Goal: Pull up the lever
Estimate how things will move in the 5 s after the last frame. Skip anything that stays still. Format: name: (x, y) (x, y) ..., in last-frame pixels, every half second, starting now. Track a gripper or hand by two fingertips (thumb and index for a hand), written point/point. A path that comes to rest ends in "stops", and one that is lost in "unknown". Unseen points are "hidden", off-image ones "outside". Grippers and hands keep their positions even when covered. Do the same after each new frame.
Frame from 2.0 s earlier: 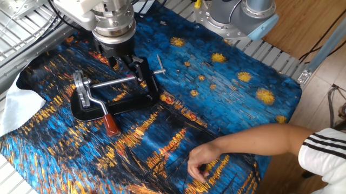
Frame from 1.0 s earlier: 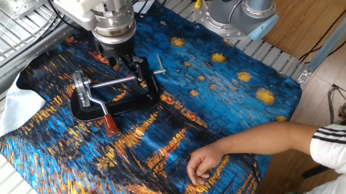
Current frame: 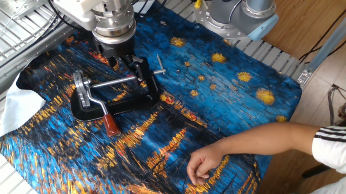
human hand: (208, 176)/(195, 185) (208, 176)/(195, 185) (208, 176)/(195, 185) (208, 176)/(195, 185) (196, 178)/(194, 186) stops
gripper: (139, 81)/(115, 65) (127, 75)/(126, 75) (125, 74)/(124, 73) (124, 73)/(124, 73) (125, 74)/(125, 73) (126, 75)/(125, 74) (126, 78)/(121, 75) (129, 82)/(122, 80) (131, 82)/(120, 78) (127, 83)/(112, 80) (120, 102)/(104, 101)

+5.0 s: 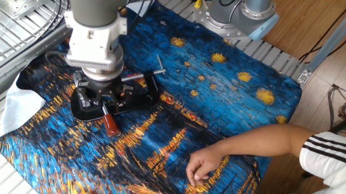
gripper: (119, 108)/(102, 107) (120, 108)/(103, 108) (122, 111)/(105, 112) (118, 120)/(102, 122) (119, 122)/(99, 124) (119, 121)/(98, 123) (121, 127)/(101, 131) (120, 130)/(101, 134) (122, 131)/(104, 135) (120, 132)/(108, 134) (114, 129)/(109, 130)

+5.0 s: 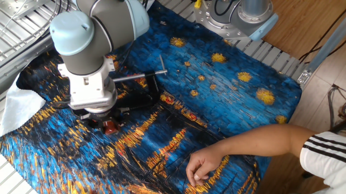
black clamp with red-handled lever: (116, 96) (115, 93) (115, 90) (116, 87) (117, 83) (117, 82) (118, 82) (119, 81) (121, 80) stops
human hand: (196, 178)/(194, 186) (196, 178)/(194, 186) (196, 178)/(194, 186) (172, 145)/(168, 141) (141, 103)/(136, 86) (144, 98)/(135, 89) (144, 98)/(136, 90) (145, 97)/(137, 89) (147, 95)/(139, 88) stops
gripper: (116, 130)/(110, 131) (106, 123)/(105, 123) (101, 115)/(101, 115) (101, 105)/(100, 105) (102, 94)/(102, 94) (102, 85)/(101, 85) (102, 78)/(102, 78) (107, 77)/(99, 75) (113, 77)/(98, 74) (118, 79)/(99, 75) (117, 75)/(104, 73)

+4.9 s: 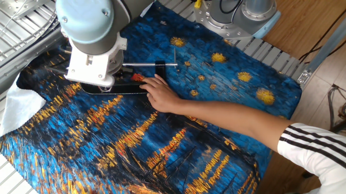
gripper: (118, 77)/(103, 74) (116, 70)/(107, 68) (116, 64)/(116, 64) (149, 81)/(149, 81) (139, 96)/(139, 96) (127, 102)/(127, 102) (122, 99)/(122, 99) (121, 98)/(121, 97) (119, 98)/(119, 97) (119, 93)/(118, 93) (122, 94)/(121, 94)

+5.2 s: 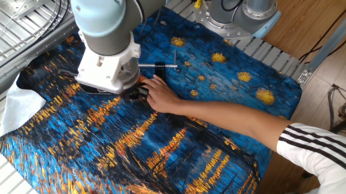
black clamp with red-handled lever: (122, 80) (123, 80) (125, 81) (127, 82) (128, 82) (128, 82) (128, 82) (128, 82) (128, 82) (129, 81) (130, 79)
human hand: (148, 96)/(141, 88) (149, 97)/(141, 87) (149, 99)/(141, 88) (148, 101)/(141, 89) (145, 101)/(141, 87) (142, 99)/(142, 85) (141, 99)/(142, 84) (141, 98)/(142, 84) stops
gripper: (128, 99)/(128, 99) (128, 107)/(128, 107) (120, 117)/(120, 117) (116, 113)/(116, 113) (115, 107)/(114, 106) (111, 104)/(111, 104) (109, 100)/(109, 100) (108, 91)/(107, 91) (108, 82)/(107, 82) (111, 70)/(111, 70) (116, 60)/(116, 60)

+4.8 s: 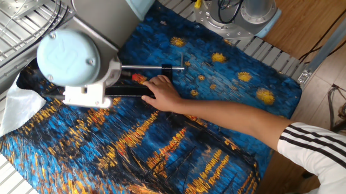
human hand: (142, 97)/(143, 83) (143, 96)/(145, 82) (142, 97)/(144, 83) (142, 98)/(143, 84) (142, 99)/(143, 85) (142, 99)/(143, 85) (142, 99)/(143, 85) (142, 99)/(143, 85) (142, 99)/(143, 85) (145, 103)/(145, 88) (152, 109)/(149, 94)
gripper: (113, 67)/(112, 67) (117, 56)/(117, 56) (117, 48)/(117, 47) (116, 39)/(115, 39) (113, 33)/(113, 33) (113, 29)/(112, 29) (114, 30)/(114, 30) (114, 31)/(113, 31) (114, 32)/(114, 32) (119, 44)/(119, 44) (134, 79)/(133, 78)

